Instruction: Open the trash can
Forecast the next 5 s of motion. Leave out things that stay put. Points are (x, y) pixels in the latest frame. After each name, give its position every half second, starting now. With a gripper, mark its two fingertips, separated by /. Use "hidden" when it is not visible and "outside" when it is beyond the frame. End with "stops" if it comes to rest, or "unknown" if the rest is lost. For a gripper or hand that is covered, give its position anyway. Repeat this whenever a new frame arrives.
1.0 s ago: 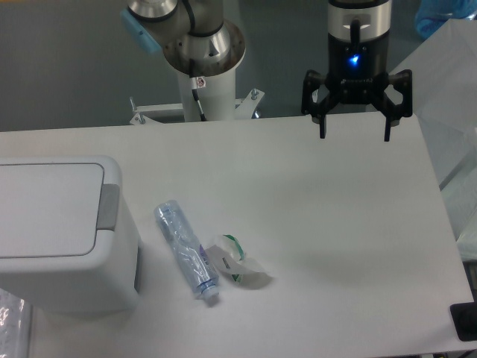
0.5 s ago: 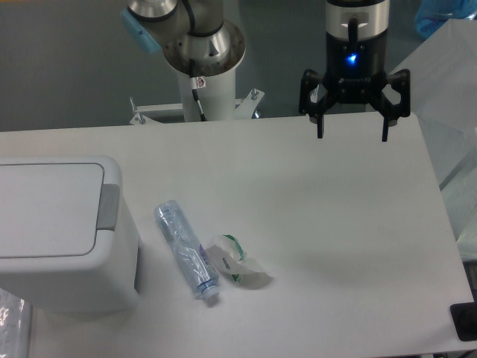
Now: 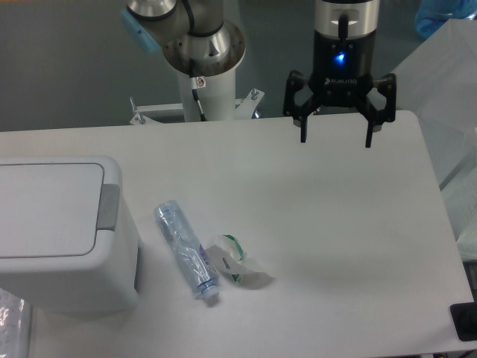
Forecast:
gripper: (353, 148)/(293, 143) (333, 159)/(274, 153) (283, 181)/(226, 180) (229, 193)/(171, 189) (186, 202)/(126, 194) (164, 211)/(105, 202) (158, 217)/(99, 208) (157, 219)/(99, 209) (156, 220)/(98, 210) (157, 223)/(99, 214) (158, 225)/(100, 216)

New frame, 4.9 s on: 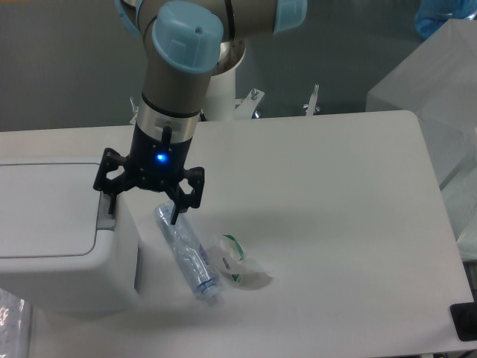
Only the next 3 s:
gripper: (158, 225)/(100, 215) (158, 225)/(100, 216) (159, 226)/(101, 217) (159, 226)/(101, 217) (160, 228)/(102, 219) (161, 226)/(102, 217) (235, 213)/(175, 212)

